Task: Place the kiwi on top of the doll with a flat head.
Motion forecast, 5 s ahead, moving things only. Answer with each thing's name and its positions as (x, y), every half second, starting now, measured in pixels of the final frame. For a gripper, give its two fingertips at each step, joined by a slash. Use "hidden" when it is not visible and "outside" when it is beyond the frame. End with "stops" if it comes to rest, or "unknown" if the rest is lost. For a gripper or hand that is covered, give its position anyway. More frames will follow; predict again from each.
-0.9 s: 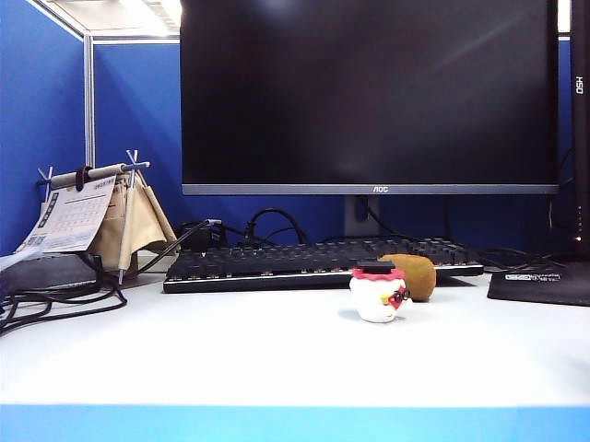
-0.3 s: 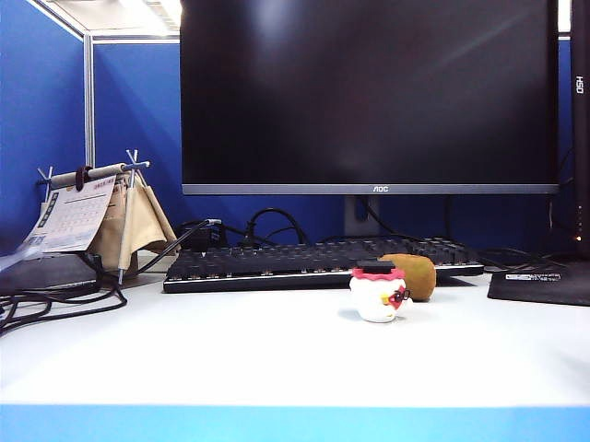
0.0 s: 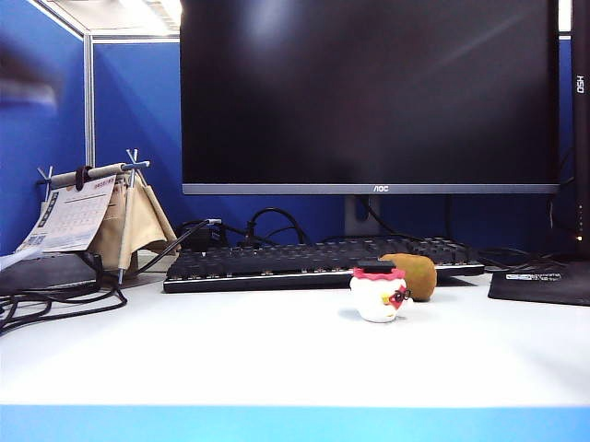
brown kiwi: (407, 278) (407, 278) (407, 278) (407, 278) (407, 278) (407, 278) (398, 241) (377, 150) (361, 154) (375, 213) (371, 218)
robot's left gripper: (57, 115)/(68, 102) (89, 118)/(150, 66) (123, 127)/(180, 58) (116, 142)/(173, 77) (99, 172)/(156, 114) (99, 172)/(155, 114) (95, 173)/(154, 119) (87, 171)/(150, 126) (88, 172)/(151, 125) (73, 196)/(133, 155) (72, 197)/(132, 156)
robot's right gripper: outside outside outside/(448, 14) (399, 163)/(421, 177) (386, 251)/(408, 258) (385, 295)/(406, 299) (385, 291)/(401, 298) (348, 161)/(365, 171) (333, 169)/(355, 174) (341, 237)/(364, 242) (328, 238)/(351, 242)

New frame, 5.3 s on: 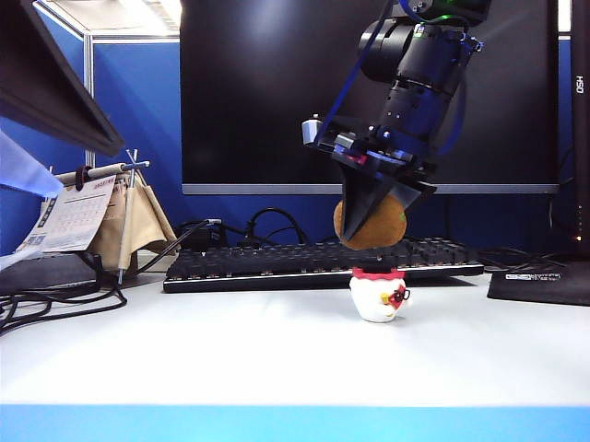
brown kiwi: (370, 221) (374, 232) (378, 237) stops
robot's left gripper: (72, 197)/(132, 156) (72, 198)/(132, 156) (72, 198)/(132, 156) (72, 197)/(133, 156) (63, 186)/(129, 157) (95, 157)/(97, 157) (115, 232)/(116, 231) (99, 289)/(101, 288) (29, 406)/(31, 407) outside (19, 341)/(21, 340)
robot's right gripper: (338, 242)/(361, 243) (344, 257)/(367, 258) (341, 257)/(369, 259) (339, 258)/(375, 262) (329, 145)/(373, 156) outside (565, 113)/(565, 113) outside stops

